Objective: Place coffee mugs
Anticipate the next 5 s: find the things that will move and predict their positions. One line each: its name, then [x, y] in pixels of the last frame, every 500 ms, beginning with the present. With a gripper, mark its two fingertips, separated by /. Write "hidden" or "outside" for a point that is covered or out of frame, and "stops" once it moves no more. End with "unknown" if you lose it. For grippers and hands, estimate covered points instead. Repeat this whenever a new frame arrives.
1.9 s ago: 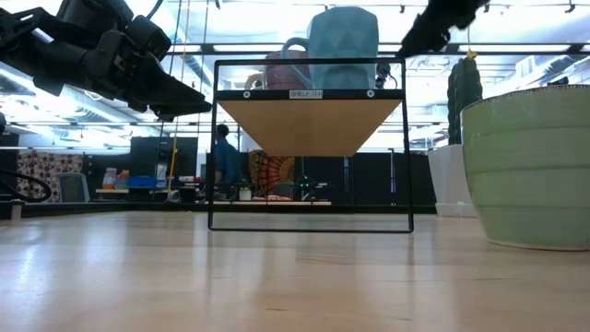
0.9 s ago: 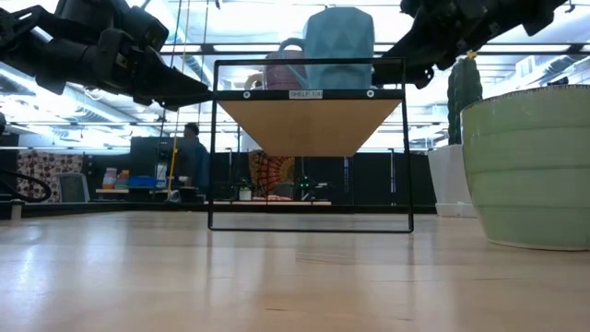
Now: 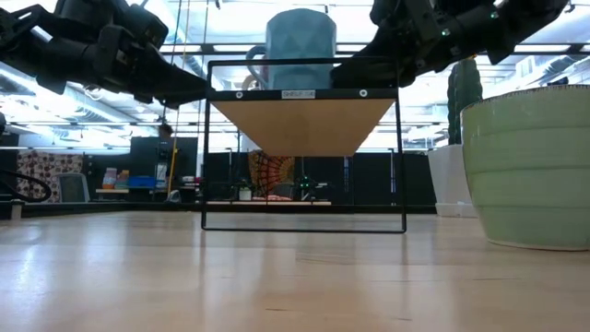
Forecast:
light blue faceted mug: [296, 53] [293, 52] [290, 52] [286, 54] [285, 54] [285, 54] [281, 53] stops
robot's left gripper: [216, 92]/[209, 86] [217, 73]/[209, 63] [232, 61]/[225, 50] [242, 73]/[237, 64] [242, 89]/[240, 83] [248, 94]/[250, 89] [249, 91]/[250, 85] [248, 96]/[247, 90] [241, 90]/[238, 85] [244, 83]/[234, 75] [251, 80]/[237, 68]
robot's right gripper: [331, 77]/[330, 88] [342, 66]/[341, 79] [336, 53]/[336, 67] [323, 59]/[323, 72] [324, 58]/[324, 72] [322, 64]/[325, 73] [318, 52]/[320, 63] [319, 58]/[322, 69] [328, 47]/[328, 61] [328, 44]/[328, 60] [325, 37]/[325, 54]

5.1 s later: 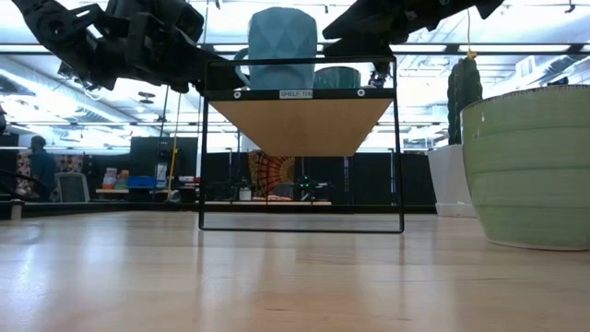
light blue faceted mug: [278, 52] [272, 52] [267, 53] stops
robot's left gripper: [251, 80]/[235, 68] [246, 78]/[227, 64] [231, 72]/[211, 57] [214, 79]/[194, 68] [201, 78]/[182, 64] [201, 78]/[184, 57] [201, 77]/[184, 59] [202, 74]/[185, 53] [202, 71]/[186, 47] stops
robot's right gripper: [324, 37]/[325, 53] [314, 42]/[316, 58] [305, 41]/[307, 57] [324, 40]/[325, 54] [415, 32]/[411, 46] [441, 50]/[436, 60] [448, 50]/[441, 64] [452, 50]/[444, 71] [490, 87]/[473, 108] [499, 126]/[481, 140] [485, 137]/[476, 144]

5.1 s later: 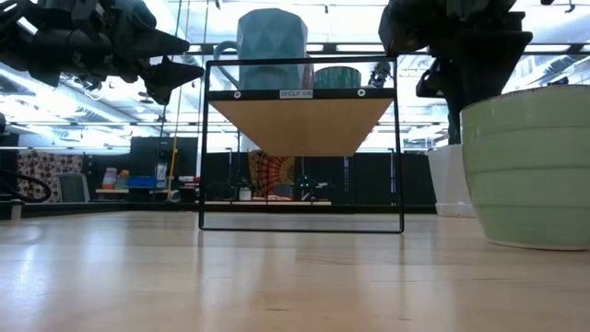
light green ribbed mug: [548, 166] [528, 166] [527, 162] [529, 138] [507, 97] [437, 71] [401, 74] [372, 70] [355, 76] [348, 77] [346, 77]
robot's right gripper: [487, 142]/[478, 148] [482, 152]/[477, 154] [483, 151]/[483, 151] [491, 121]/[491, 121] [472, 86]/[472, 86] [417, 57]/[417, 57] [383, 54]/[383, 54] [352, 51]/[352, 51] [342, 71]/[342, 71] [335, 69]/[335, 70] [335, 68]/[334, 69]

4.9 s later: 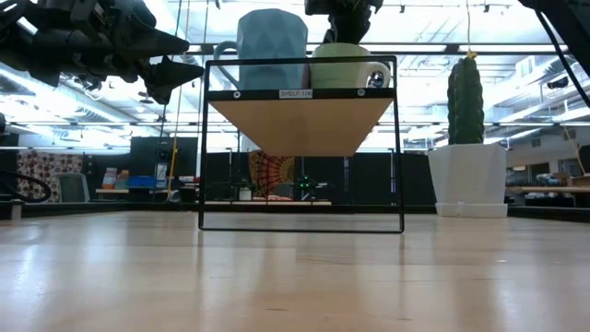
robot's left gripper: [204, 71]/[189, 47] [204, 71]/[189, 47] [204, 71]/[189, 47] [204, 71]/[189, 47] [204, 68]/[190, 41] [204, 69]/[190, 41] [204, 72]/[190, 45] [203, 85]/[192, 59] [202, 90]/[191, 66] stops
robot's right gripper: [335, 68]/[334, 70] [338, 68]/[337, 69] [335, 59]/[334, 61] [331, 57]/[330, 58] [331, 54]/[330, 55] [357, 32]/[354, 38] [400, 36]/[396, 48] [548, 60]/[534, 82] outside outside outside

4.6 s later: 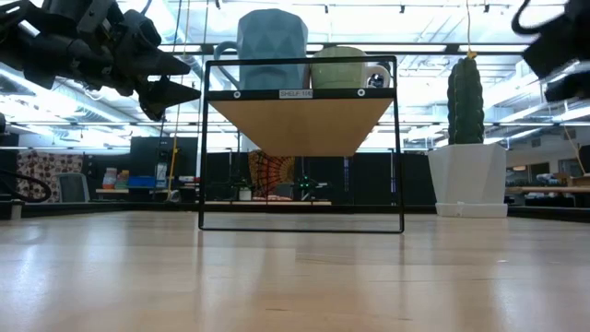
dark green and brown glazed mug: hidden hidden [522, 33] [488, 34] [445, 34] [402, 35] [380, 44] [376, 46] [369, 47] [379, 46] [390, 45]
robot's right gripper: outside outside [506, 75]/[503, 76] [426, 49]/[423, 50] [393, 32]/[390, 33] [365, 43]/[363, 43] [346, 50]/[343, 51] [341, 55]/[339, 55] [338, 53]/[334, 54] [342, 55]/[340, 56] [356, 58]/[353, 59]

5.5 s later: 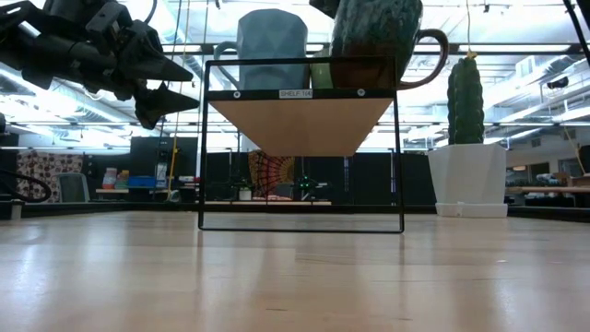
dark green and brown glazed mug: [383, 42] [369, 42] [363, 44] [354, 47] stops
robot's left gripper: [199, 104]/[192, 78] [198, 103]/[190, 76] [198, 102]/[190, 76] [198, 101]/[190, 76] [197, 79]/[186, 57] [192, 71]/[181, 50] [182, 84]/[170, 62] [172, 86]/[158, 64] [163, 79]/[151, 61] [163, 91]/[154, 74] [163, 91]/[154, 74]
robot's right gripper: [346, 54]/[341, 55] [336, 47]/[324, 49] [326, 42]/[312, 42] [315, 38]/[302, 37] [335, 6]/[325, 8] outside outside/[418, 0] [424, 31]/[421, 45] [428, 56]/[427, 69] [431, 78]/[430, 91] [431, 78]/[430, 92]

